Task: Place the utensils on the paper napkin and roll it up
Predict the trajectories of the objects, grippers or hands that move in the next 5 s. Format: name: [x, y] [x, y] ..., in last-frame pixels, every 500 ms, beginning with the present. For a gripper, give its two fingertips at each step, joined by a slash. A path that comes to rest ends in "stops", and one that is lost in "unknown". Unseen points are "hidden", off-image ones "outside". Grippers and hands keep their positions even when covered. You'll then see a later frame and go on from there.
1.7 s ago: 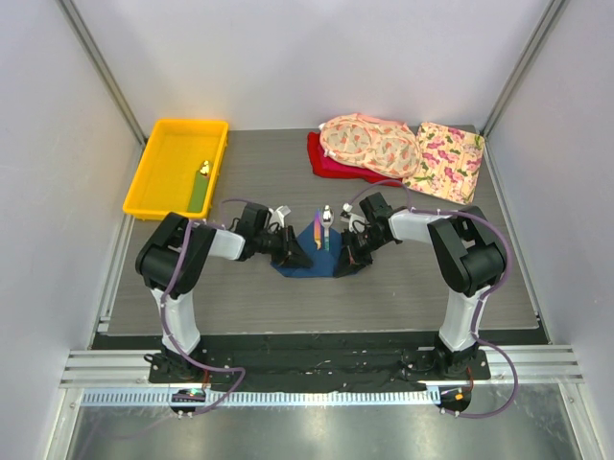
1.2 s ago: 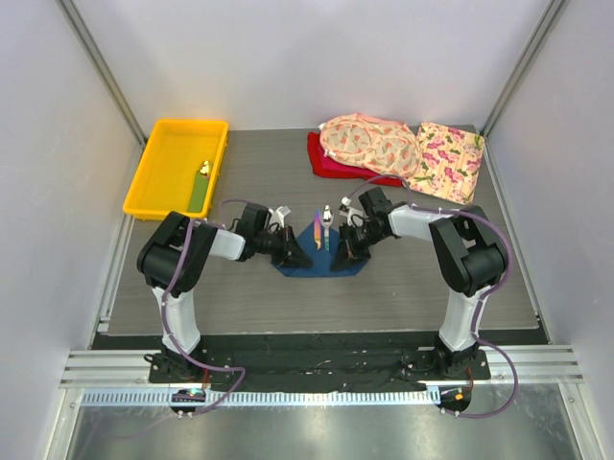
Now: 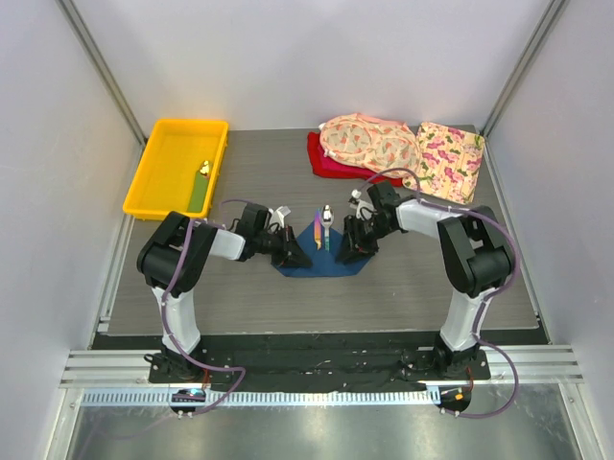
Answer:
robot's left gripper: [310, 264]/[311, 263] [310, 264]/[311, 263] [310, 264]/[311, 263] [310, 264]/[311, 263] [310, 264]/[311, 263] [310, 264]/[311, 263] [310, 264]/[311, 263] [305, 263]/[309, 261] [294, 260]/[301, 255] [305, 258]/[309, 255] [310, 263]/[313, 261]
robot's right gripper: [337, 259]/[346, 262] [355, 249]/[377, 254] [340, 253]/[356, 260] [344, 252]/[354, 259] [349, 250]/[350, 251] [338, 243]/[339, 243] [319, 248]/[319, 248] [314, 249]/[314, 249] [309, 254]/[309, 254] stops

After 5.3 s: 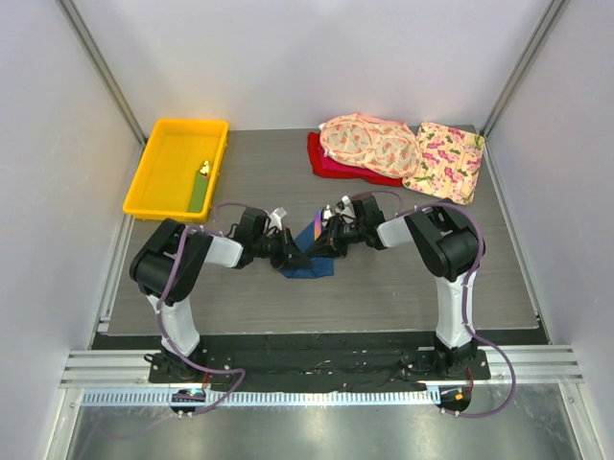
robot's left gripper: [309, 264]/[310, 263] [308, 264]/[309, 264] [308, 264]/[309, 264] [308, 264]/[309, 264] [310, 252]/[313, 250] [313, 262]/[315, 261] [312, 261]/[312, 261] [311, 261]/[311, 261] [310, 261]/[311, 261] [316, 255]/[318, 255] [314, 260]/[314, 260]
robot's right gripper: [307, 252]/[309, 255] [311, 229]/[315, 231] [317, 246]/[318, 246] [313, 253]/[313, 253] [311, 254]/[312, 254] [311, 254]/[312, 254] [311, 235]/[314, 236] [308, 241]/[309, 241] [312, 252]/[313, 252] stops

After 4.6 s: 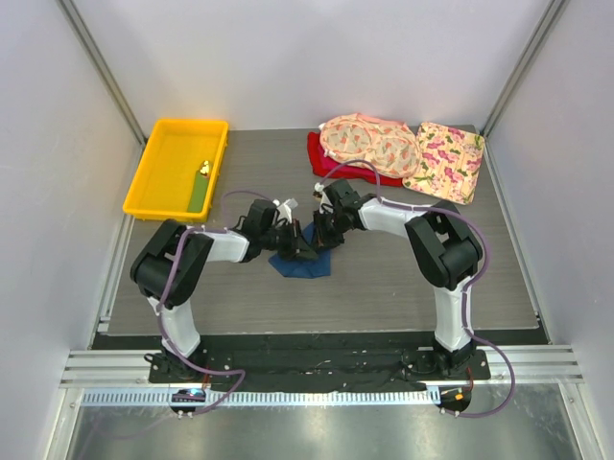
robot's left gripper: [317, 257]/[318, 257] [314, 260]/[314, 260] [313, 260]/[314, 260] [313, 260]/[314, 260] [310, 254]/[313, 253] [305, 260]/[307, 259] [309, 258]/[311, 257] [299, 259]/[306, 256] [258, 242]/[273, 236] [294, 258]/[298, 256] [301, 262]/[303, 261]
robot's right gripper: [311, 253]/[312, 253] [309, 251]/[313, 251] [308, 233]/[311, 233] [312, 249]/[313, 249] [311, 249]/[312, 249] [311, 249]/[312, 249] [310, 249]/[311, 249] [310, 250]/[311, 250] [307, 252]/[308, 251] [301, 255]/[302, 254] [298, 253]/[299, 253]

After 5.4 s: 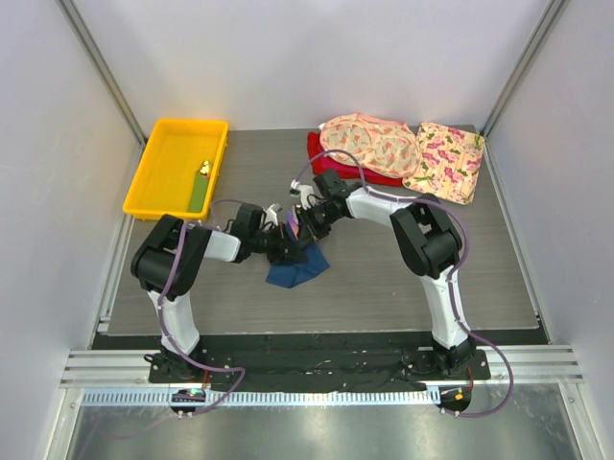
blue paper napkin: [296, 261] [293, 259] [290, 256] [290, 256] [290, 256] [290, 256] [290, 255] [289, 255] [288, 252] stops
robot's left gripper: [305, 260]/[306, 259] [300, 260]/[301, 259] [297, 259]/[297, 258] [297, 259]/[297, 258] [297, 259]/[297, 258] [297, 258]/[298, 258] [297, 257]/[298, 257] [297, 257]/[298, 257] [295, 256]/[298, 255] [252, 248]/[264, 242] [250, 253]/[262, 245]
robot's right gripper: [300, 247]/[301, 246] [304, 228]/[305, 228] [305, 243]/[306, 243] [303, 234]/[304, 235] [305, 239]/[306, 240] [306, 258]/[307, 259] [306, 262]/[308, 263] [298, 238]/[300, 238] stops

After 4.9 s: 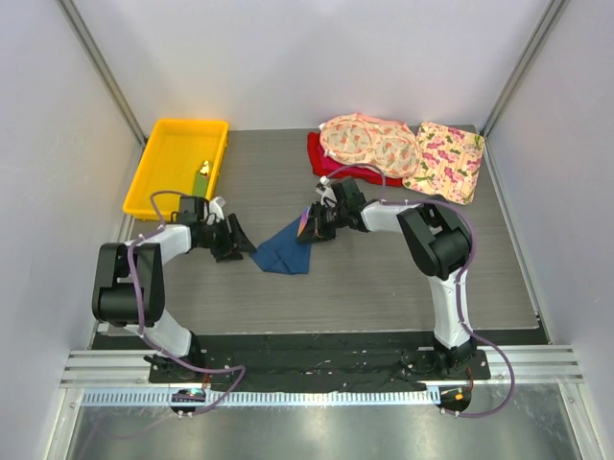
robot's left gripper: [242, 257]/[256, 250] [263, 250]/[274, 243] [274, 246]/[284, 239] [262, 252]/[271, 246] [259, 255]/[261, 254] [258, 254]/[267, 246] [267, 244]/[275, 235] [270, 244]/[278, 235] [264, 256]/[271, 247] [266, 250]/[267, 249] [286, 243]/[287, 242]

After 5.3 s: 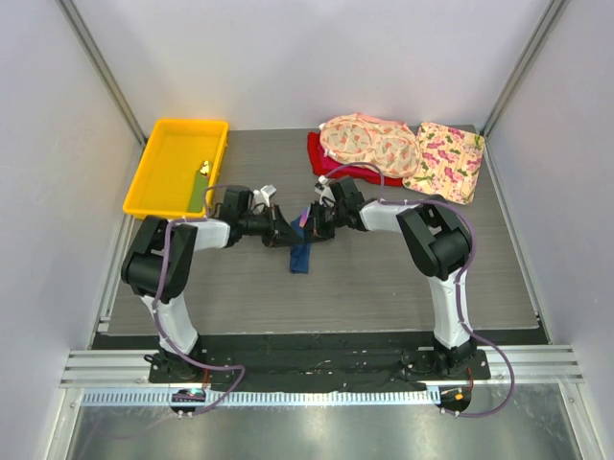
robot's left gripper: [303, 242]/[303, 241] [308, 251]/[309, 250] [306, 253]/[306, 252] [305, 252]/[305, 252] [305, 252]/[305, 252] [306, 252]/[306, 251] [313, 245]/[314, 245] [317, 247]/[318, 247] [319, 251]/[319, 251] stops
robot's right gripper: [298, 242]/[299, 242] [298, 242]/[299, 242] [299, 239]/[301, 240] [309, 231]/[311, 232] [306, 237]/[307, 238] [303, 240]/[304, 241] [303, 240]/[304, 241] [303, 240]/[304, 241] [303, 240]/[304, 241] [304, 240]/[304, 241] [315, 239]/[316, 240]

